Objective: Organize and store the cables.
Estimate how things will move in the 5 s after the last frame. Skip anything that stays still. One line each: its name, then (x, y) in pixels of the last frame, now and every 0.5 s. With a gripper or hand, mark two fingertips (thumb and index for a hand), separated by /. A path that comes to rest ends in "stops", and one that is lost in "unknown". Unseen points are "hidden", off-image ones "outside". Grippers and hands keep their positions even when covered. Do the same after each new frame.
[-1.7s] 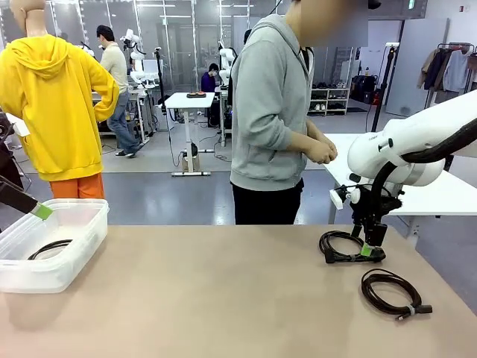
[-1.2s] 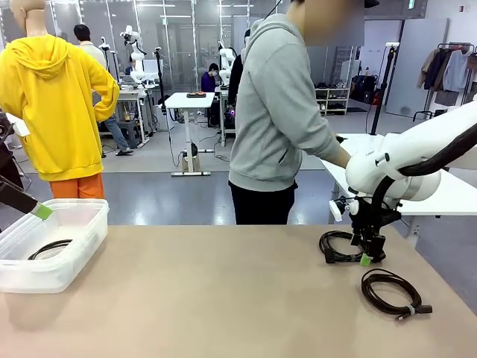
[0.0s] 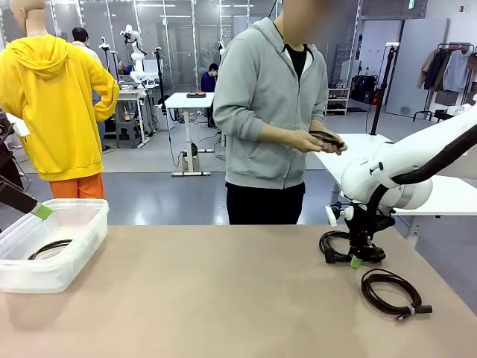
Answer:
coiled black power cord: (350, 247) (346, 236) (342, 226) (296, 221) (250, 234) (239, 247) (238, 257) (238, 262) stops
coiled black USB cable: (326, 139) (294, 146) (261, 152) (234, 157) hidden hidden (251, 146) (253, 143) (253, 146) (250, 155) (248, 155)
hand on the left: (321, 142)/(321, 149) (285, 151)/(284, 158) (249, 160)/(247, 167) (219, 161)/(221, 167) (220, 145)/(220, 153) (232, 141)/(231, 149) (247, 138)/(244, 147) (251, 135)/(248, 144) (251, 136)/(249, 146) (250, 140)/(250, 149) (252, 142)/(252, 149)
hand on the right: (340, 141)/(343, 150) (307, 146)/(309, 154) (273, 151)/(275, 159) (247, 157)/(247, 164) outside (263, 143)/(263, 151) (265, 147)/(268, 154) (268, 145)/(270, 152) (270, 143)/(271, 151) outside (260, 154)/(257, 162)
robot's left gripper: (47, 215)/(29, 201) (47, 215)/(29, 201) (47, 215)/(29, 201) (47, 215)/(29, 201) (47, 215)/(29, 201) (47, 215)/(29, 201) (47, 215)/(29, 201) (47, 215)/(29, 201) (48, 215)/(29, 200) (109, 203)/(94, 184) (172, 216)/(158, 193)
robot's right gripper: (353, 262)/(353, 262) (352, 252)/(354, 256) (350, 228)/(351, 231) (300, 227)/(300, 230) (246, 242)/(246, 245) (238, 254)/(239, 257) (237, 268)/(237, 273) (237, 263)/(238, 274) (243, 244)/(244, 263) (281, 221)/(284, 239) (362, 209)/(359, 226)

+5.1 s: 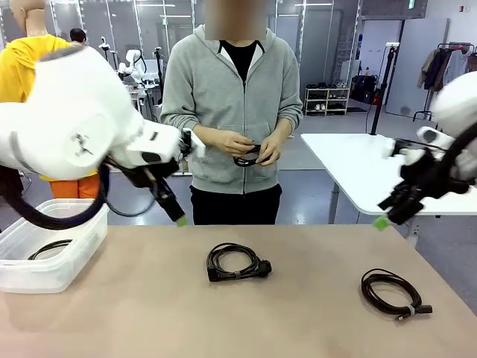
coiled black USB cable: (248, 155) (247, 154) (249, 154) (248, 154) (247, 154) hidden (253, 150) (253, 149) (253, 147) (250, 148) (247, 146)
hand on the right: (260, 154)/(257, 162) (260, 152)/(257, 160) (261, 153)/(258, 160) (260, 151)/(258, 159) (258, 149)/(257, 157) (261, 145)/(260, 154) (257, 144)/(260, 154) (256, 145)/(258, 153) (257, 142)/(255, 149) (256, 140)/(256, 148) (256, 136)/(253, 143)
robot's left gripper: (181, 220)/(167, 197) (226, 247)/(213, 221) (230, 242)/(218, 217) (238, 249)/(227, 222) (242, 261)/(238, 235) (246, 264)/(242, 240) (245, 278)/(241, 254) (242, 286)/(238, 262) (241, 287)/(238, 267) (240, 286)/(238, 272) (239, 281)/(239, 277)
robot's right gripper: (378, 209)/(374, 226) (421, 220)/(416, 240) (431, 223)/(426, 245) stops

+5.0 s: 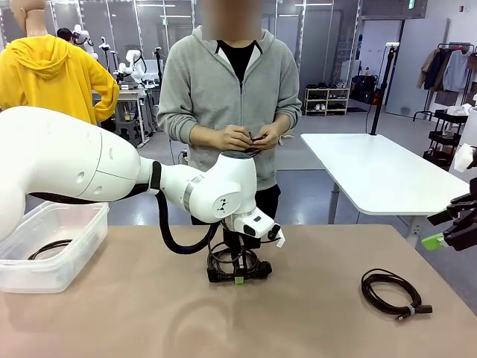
coiled black power cord: (238, 266) (238, 245) (234, 235) (227, 231) (152, 213) (83, 208) (45, 218) (45, 238) stops
coiled black USB cable: (247, 146) (247, 141) hidden (244, 142) (244, 146) (246, 147) (248, 147) (253, 145) (265, 152) (288, 159) (310, 161)
hand on the left: (248, 135)/(252, 142) (244, 133)/(247, 141) outside outside (247, 134)/(247, 139) (248, 135)/(248, 141) (249, 136)/(249, 145) (256, 138)/(256, 145) (263, 151)/(262, 159) (280, 158)/(279, 166) (298, 158)/(298, 166)
hand on the right: (256, 136)/(253, 143) (256, 132)/(256, 139) (257, 129)/(256, 136) (256, 128)/(255, 136) (252, 131)/(251, 137) (251, 133)/(250, 138) (252, 133)/(252, 137) (259, 134)/(259, 139) (271, 148)/(274, 157) (294, 155)/(296, 163) (318, 159)/(320, 167)
robot's left gripper: (239, 281)/(239, 277) (239, 260)/(238, 256) (234, 246)/(233, 241) (230, 247)/(230, 242) (157, 220)/(160, 216) (35, 239)/(39, 234) (31, 242)/(32, 237) (42, 232)/(43, 214) (40, 233)/(40, 214) (40, 218)/(31, 199) (41, 219)/(32, 200)

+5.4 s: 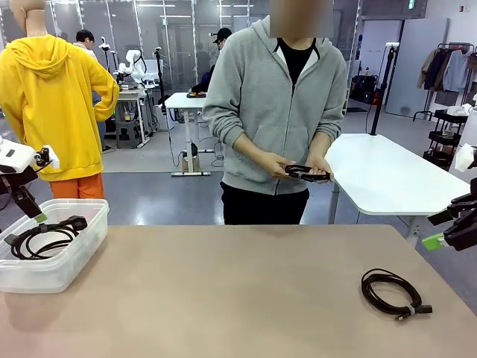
coiled black USB cable: (307, 173) (288, 212) (285, 259) (287, 265) stops
hand on the left: (294, 163)/(289, 176) (276, 205)/(269, 213) (268, 244)/(260, 254) (261, 225)/(256, 235) (248, 220)/(244, 229) (235, 216)/(231, 223) (221, 213)/(218, 221) (201, 212)/(198, 220) (166, 214)/(164, 222) (180, 215)/(177, 223) (196, 214)/(194, 222)
hand on the right: (312, 170)/(317, 177) (305, 191)/(308, 198) (299, 192)/(301, 199) (300, 194)/(301, 202) (313, 204)/(314, 212) (326, 215)/(326, 222) (310, 215)/(311, 222) (289, 216)/(290, 222) (251, 216)/(254, 223) (254, 216)/(257, 223) (274, 210)/(276, 217)
robot's left gripper: (41, 220)/(32, 201) (41, 220)/(32, 201) (41, 220)/(32, 201) (54, 207)/(49, 189) (24, 241)/(30, 214) (18, 253)/(27, 224) stops
robot's right gripper: (430, 223)/(426, 245) (430, 223)/(426, 245) (430, 223)/(426, 245) (430, 223)/(426, 245) (430, 223)/(426, 245) (430, 223)/(426, 245) (434, 227)/(430, 249) (380, 229)/(384, 253) (310, 228)/(312, 251) (297, 250)/(296, 273) (292, 269)/(292, 293)

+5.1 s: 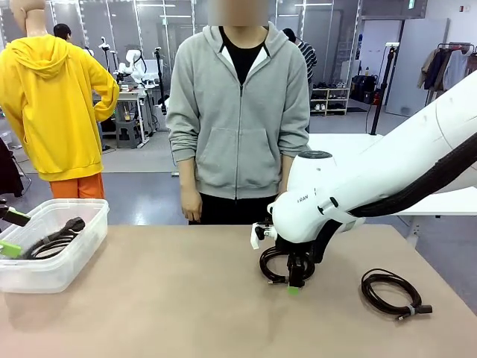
coiled black USB cable: (287, 265) (287, 265) (287, 266) (287, 265) (279, 260) (263, 252) (246, 249) (219, 261) (193, 273) stops
hand on the left: (200, 213)/(198, 222) (202, 213)/(200, 222) (190, 214)/(187, 222) (179, 215)/(176, 223) (176, 216)/(173, 225) stops
hand on the right: (278, 209)/(280, 216) (279, 210)/(281, 218) (264, 216)/(267, 222) (254, 219)/(257, 225) outside outside outside outside outside outside outside
robot's left gripper: (18, 253)/(28, 223) (18, 253)/(28, 223) (18, 253)/(28, 223) (18, 253)/(28, 223) (18, 253)/(28, 223) (18, 253)/(28, 223) (18, 253)/(28, 223) (18, 253)/(28, 223) (18, 253)/(28, 223) (18, 253)/(28, 223) (23, 256)/(38, 223)
robot's right gripper: (292, 268)/(291, 293) (288, 273)/(291, 295) (289, 277)/(291, 294) (288, 282)/(289, 286) (289, 280)/(290, 284) (288, 271)/(288, 275) (242, 263)/(242, 267) (200, 274)/(199, 278) (192, 284)/(191, 294) (192, 271)/(190, 293) (207, 246)/(203, 271)

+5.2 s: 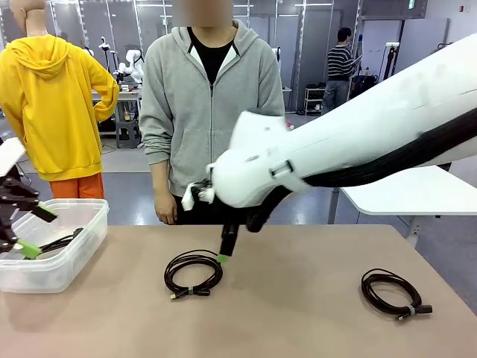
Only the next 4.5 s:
robot's left gripper: (39, 254)/(57, 220) (108, 267)/(127, 237) (160, 281)/(171, 254) (173, 291)/(180, 264) (173, 290)/(180, 263) (185, 297)/(189, 271) (192, 300)/(192, 274) (194, 301)/(194, 288) (191, 299)/(191, 290) (193, 293)/(193, 289)
robot's right gripper: (229, 235)/(223, 259) (309, 230)/(300, 255) (376, 230)/(369, 252) (407, 233)/(408, 259) stops

